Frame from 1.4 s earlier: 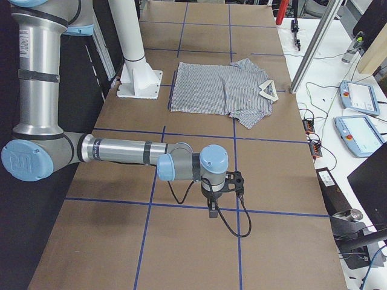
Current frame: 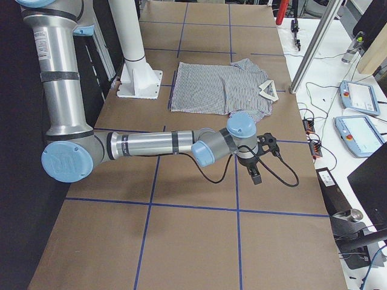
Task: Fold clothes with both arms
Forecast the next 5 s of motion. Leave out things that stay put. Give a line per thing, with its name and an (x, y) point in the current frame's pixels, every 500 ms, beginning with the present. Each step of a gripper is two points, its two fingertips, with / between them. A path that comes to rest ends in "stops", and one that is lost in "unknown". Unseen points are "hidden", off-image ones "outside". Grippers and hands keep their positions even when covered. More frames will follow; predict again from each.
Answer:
robot's right gripper: (248, 163)/(256, 181) (255, 141)/(262, 157) (253, 114)/(256, 128) (253, 120)/(254, 128) (251, 123)/(251, 128) (249, 125)/(250, 129) (249, 126)/(250, 130) (250, 127)/(250, 130) (252, 124)/(252, 124) (255, 110)/(255, 110) (253, 89)/(253, 89)

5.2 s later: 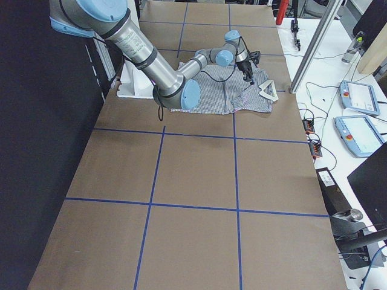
robot's left gripper: outside/(240, 1) outside/(240, 1) outside/(240, 2) (248, 8)/(242, 12) (249, 27)/(247, 32) (251, 46)/(251, 51) (250, 54)/(250, 58) (248, 57)/(248, 60) (248, 58)/(248, 60) stops
robot's right gripper: (253, 85)/(253, 85) (248, 84)/(248, 84) (253, 80)/(254, 86) (263, 89)/(268, 100) (263, 100)/(270, 113) (262, 101)/(270, 114) (262, 103)/(269, 116) (261, 106)/(269, 119) stops

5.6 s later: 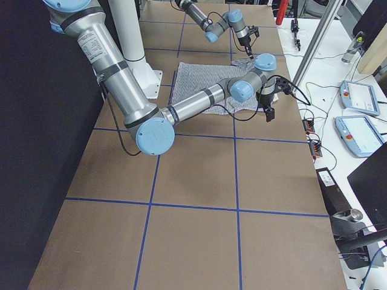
robot's left gripper: (252, 61)/(252, 61) (250, 71)/(250, 71) (250, 72)/(250, 74) (243, 62)/(243, 68) (224, 53)/(222, 58) (201, 54)/(199, 59) (187, 59)/(187, 63) (182, 61)/(181, 65) (180, 63)/(179, 66) stops
robot's right gripper: (261, 108)/(268, 121) (261, 109)/(268, 121) (259, 108)/(266, 120) (248, 96)/(251, 108) (215, 86)/(214, 98) (186, 89)/(183, 100) (179, 90)/(177, 100) stops

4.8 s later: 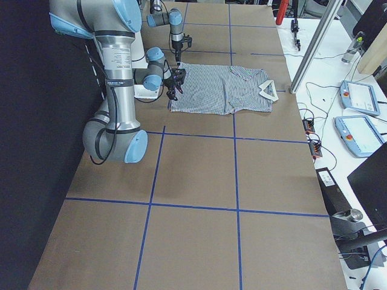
robot's left gripper: (180, 64)/(179, 67) (180, 66)/(180, 67) (181, 65)/(181, 65) (182, 65)/(182, 65) (182, 65)/(182, 65) (182, 65)/(182, 65) (182, 65)/(182, 65) (181, 62)/(181, 63) (177, 41)/(177, 41) (183, 31)/(183, 31) (204, 39)/(204, 39)
robot's right gripper: (179, 90)/(177, 100) (179, 90)/(177, 100) (177, 93)/(175, 101) (176, 100)/(173, 107) (176, 104)/(173, 110) (176, 106)/(174, 112) (175, 110)/(175, 110) (178, 106)/(178, 107) (170, 86)/(170, 86) (173, 76)/(173, 76) (203, 75)/(203, 75)

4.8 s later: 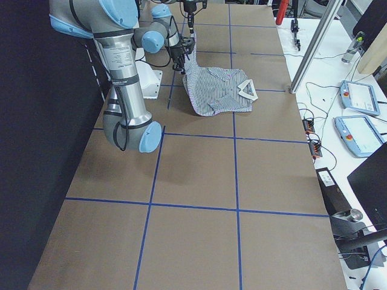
striped polo shirt: (216, 86) (221, 87) (226, 88) (227, 90) stops
robot's left gripper: (195, 36)/(195, 36) (214, 43)/(214, 43) (232, 53)/(232, 53) (241, 58)/(241, 58) (242, 58)/(242, 59) (240, 51)/(239, 58) (221, 53)/(220, 59) (209, 64)/(209, 68) (209, 67)/(209, 70) stops
robot's right gripper: (189, 74)/(189, 74) (221, 80)/(221, 81) (244, 95)/(244, 95) (251, 104)/(251, 105) (250, 107)/(250, 108) (254, 103)/(255, 112) (254, 104)/(257, 116) stops

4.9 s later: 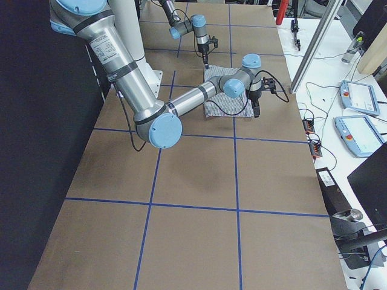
striped polo shirt: (229, 91) (228, 87) (229, 82) (239, 70) (241, 70) (244, 69) (246, 69) (246, 69) (246, 69) (245, 71) (242, 76)
robot's left gripper: (207, 69)/(207, 70) (212, 64)/(212, 64) (232, 53)/(232, 53) (256, 49)/(256, 49) (259, 43)/(259, 45) (259, 36)/(257, 44) stops
robot's right gripper: (253, 105)/(256, 117) (253, 105)/(256, 117) (252, 105)/(255, 117) (252, 105)/(255, 116) (250, 99)/(252, 111) (254, 82)/(252, 92) (252, 76)/(249, 84) (251, 78)/(248, 87) (250, 80)/(248, 87) (249, 82)/(249, 82) (245, 83)/(245, 83)

